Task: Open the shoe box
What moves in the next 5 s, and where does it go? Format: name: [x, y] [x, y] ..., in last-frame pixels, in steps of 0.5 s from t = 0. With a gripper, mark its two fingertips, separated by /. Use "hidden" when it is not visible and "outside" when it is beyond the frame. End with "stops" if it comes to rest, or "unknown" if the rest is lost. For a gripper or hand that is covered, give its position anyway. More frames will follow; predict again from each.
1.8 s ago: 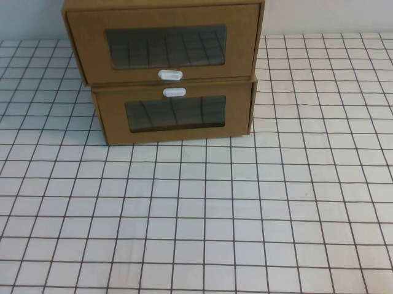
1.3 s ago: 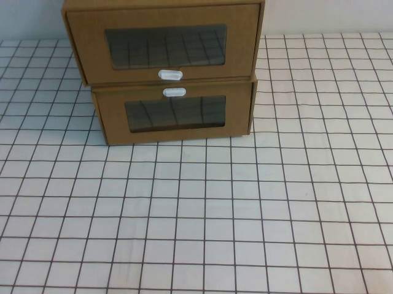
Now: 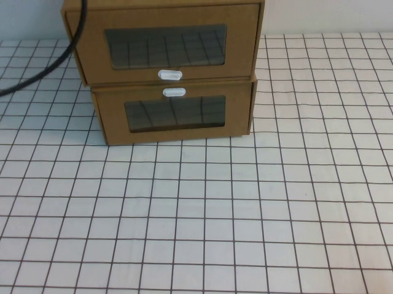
brown cardboard shoe box drawer: [166, 44] [166, 44] [166, 44] [166, 44] [166, 44] [166, 46] [167, 49] [168, 53] stops
right gripper: outside outside outside outside outside [315, 128]/[314, 141] [244, 106]/[239, 125] [174, 85]/[165, 109] [174, 83]/[166, 105] [174, 81]/[167, 101] [174, 80]/[168, 98]

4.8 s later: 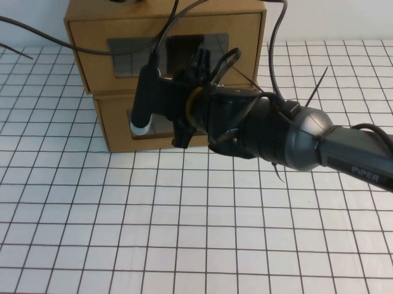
brown cardboard shoe box drawer: [168, 53] [168, 53] [168, 53] [167, 51] [169, 59] [172, 85] [179, 97] stops
right gripper: [174, 80]/[168, 99] [173, 80]/[169, 95] [173, 78]/[170, 92] [172, 77]/[170, 87] [174, 94]/[173, 103] [181, 150]/[179, 159] [195, 175]/[193, 187] [216, 173]/[212, 190] [288, 160]/[286, 175] [376, 134]/[381, 145] outside

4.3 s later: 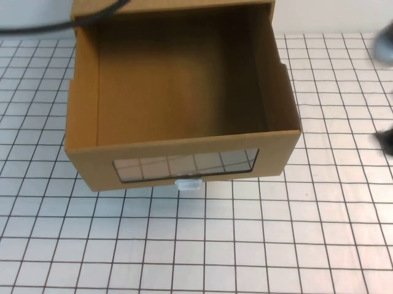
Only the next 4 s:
left gripper: outside outside outside [9, 235]/[19, 239] [27, 252]/[36, 257] [27, 252]/[36, 257] [27, 252]/[36, 257] [25, 250]/[34, 255] outside

